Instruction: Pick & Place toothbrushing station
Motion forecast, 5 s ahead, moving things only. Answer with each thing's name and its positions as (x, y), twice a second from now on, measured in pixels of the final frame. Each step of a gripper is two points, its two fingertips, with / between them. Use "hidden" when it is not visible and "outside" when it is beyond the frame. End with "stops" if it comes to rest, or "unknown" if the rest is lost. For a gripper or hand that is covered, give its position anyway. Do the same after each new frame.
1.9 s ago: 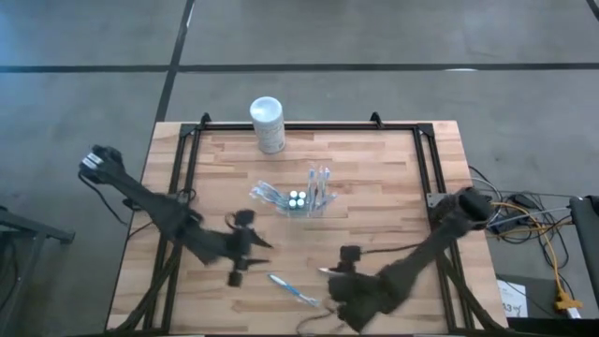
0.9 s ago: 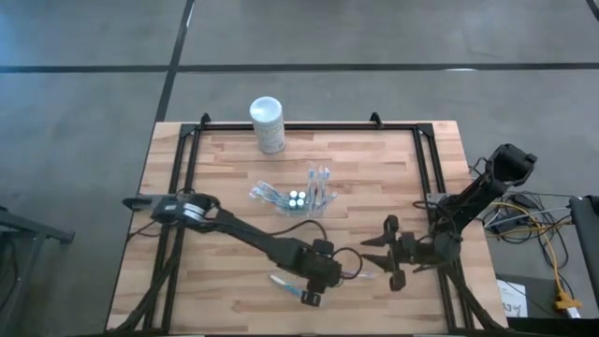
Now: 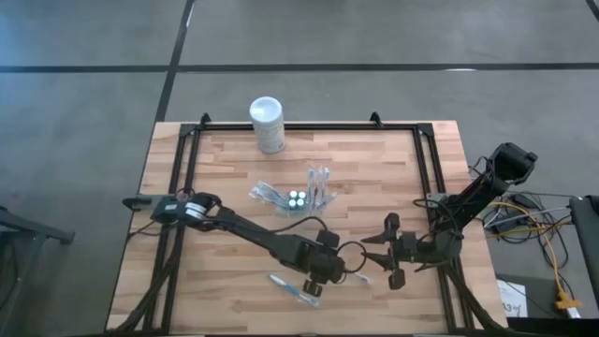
pink and white toothbrush: (344, 271) (345, 270) (345, 269) (330, 266) (272, 243) (249, 235) (237, 231) (254, 238) (273, 238) (288, 235) (290, 233)
robot's left gripper: (334, 259)/(331, 271) (329, 253)/(326, 264) (326, 258)/(326, 260) (313, 259)/(312, 260) (260, 240)/(260, 242) (243, 231)/(243, 232) (240, 232)/(239, 233) (257, 235)/(257, 236) (275, 238)/(275, 240) (285, 232)/(285, 234) (286, 230)/(286, 232)
robot's right gripper: (362, 253)/(361, 243) (362, 253)/(361, 242) (361, 252)/(361, 241) (362, 253)/(362, 241) (361, 253)/(361, 242) (354, 243)/(355, 233) (351, 237)/(352, 226) (328, 245)/(328, 230) (302, 242)/(304, 217) (295, 245)/(295, 222) (294, 240)/(293, 223)

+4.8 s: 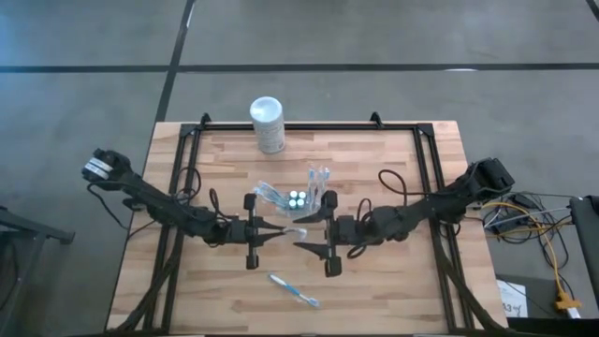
pink and white toothbrush: (289, 233) (292, 233) (302, 240) (339, 239) (369, 221) (378, 213) (364, 221) (347, 223) (336, 213) (325, 203) (320, 199)
robot's left gripper: (286, 230)/(286, 231) (287, 231)/(287, 233) (282, 237)/(281, 243) (253, 233)/(252, 239) (237, 219)/(236, 219) stops
robot's right gripper: (295, 241)/(294, 222) (293, 234)/(293, 230) (298, 237)/(298, 237) (330, 235)/(330, 234) (370, 215)/(370, 215) (380, 206)/(380, 206) (377, 202)/(377, 202) (331, 216)/(331, 216) (317, 189)/(317, 189) (314, 190)/(314, 190) (311, 197)/(313, 195)

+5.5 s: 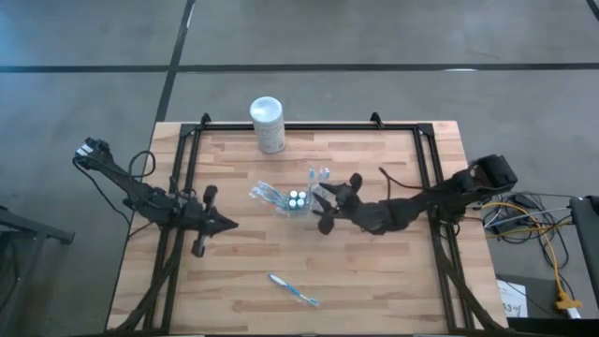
blue and white toothbrush: (293, 290) (293, 290) (293, 290) (293, 290) (293, 290) (292, 290) (294, 269) (270, 241) (246, 214) (254, 215) (269, 223)
robot's left gripper: (237, 224)/(237, 225) (243, 252)/(243, 252) (269, 286)/(267, 290) (282, 275)/(275, 289) (282, 274)/(275, 286) (278, 280)/(278, 280) (278, 259)/(277, 260) (246, 224)/(246, 225) (241, 218)/(241, 219) (242, 220)/(242, 221) (255, 229)/(255, 229)
robot's right gripper: (312, 192)/(318, 185) (340, 225)/(340, 217) (356, 228)/(356, 228) (348, 234)/(348, 234) (346, 235)/(346, 235) (346, 236)/(346, 235) (346, 238)/(346, 238) (343, 241)/(343, 240) (331, 235)/(331, 235) (312, 236)/(312, 233) (302, 233)/(304, 217)

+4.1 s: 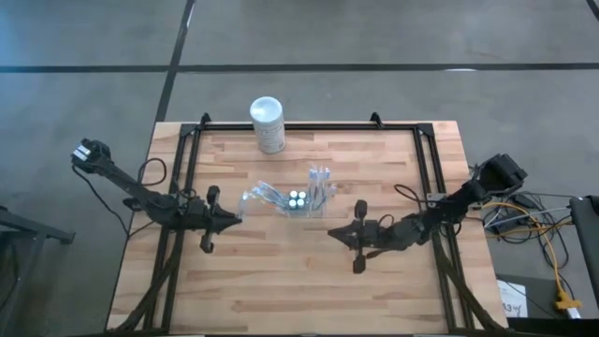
blue and white toothbrush: (241, 209) (257, 216) (272, 224) (287, 229) (297, 226) (307, 225) (338, 219) (372, 213) (383, 210) stops
robot's left gripper: (241, 218)/(241, 219) (243, 221)/(243, 222) (259, 232)/(259, 232) (281, 227)/(281, 227) (289, 227)/(289, 227) (287, 232)/(287, 235) (258, 231)/(258, 235) (233, 219)/(233, 219) (224, 203)/(224, 203) (229, 214)/(229, 214) (230, 214)/(230, 214)
robot's right gripper: (328, 233)/(328, 232) (309, 237)/(310, 232) (300, 236)/(302, 218) (299, 244)/(298, 222) (296, 236)/(295, 222) (297, 230)/(297, 230) (327, 223)/(327, 223) (371, 214)/(371, 214) (379, 211)/(379, 211) (380, 210)/(380, 210) (382, 205)/(382, 204)

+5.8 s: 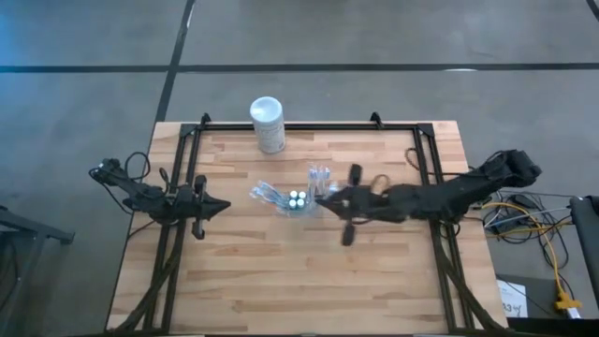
blue and white toothbrush: (319, 199) (303, 196) (286, 193) (282, 194) (282, 196) stops
robot's left gripper: (230, 204)/(230, 205) (231, 205)/(231, 206) (231, 205)/(231, 205) (231, 205)/(231, 205) (232, 205)/(232, 206) (231, 206)/(231, 206) (223, 205)/(223, 205) (223, 209)/(223, 209) (235, 207)/(235, 207) (234, 217)/(234, 217) (234, 219)/(234, 219)
robot's right gripper: (319, 199)/(319, 199) (276, 185)/(277, 185) (277, 188)/(278, 187) (276, 192)/(276, 192) (274, 201)/(276, 198) (275, 200)/(281, 190) (300, 212)/(301, 202) (362, 197)/(362, 197) (371, 195)/(371, 195) (379, 197)/(379, 197) (379, 198)/(379, 198)

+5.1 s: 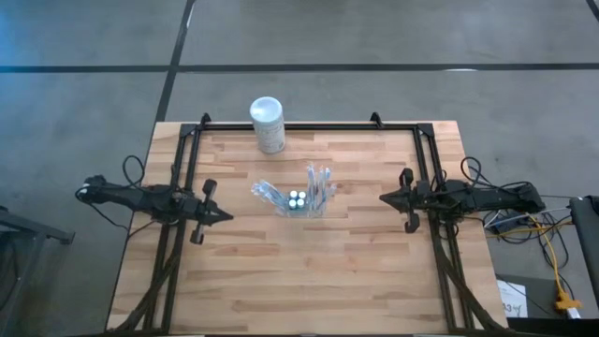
robot's left gripper: (235, 219)/(235, 219) (239, 223)/(239, 223) (235, 213)/(235, 213) (239, 205)/(238, 205) (239, 203)/(239, 203) (240, 197)/(240, 198) stops

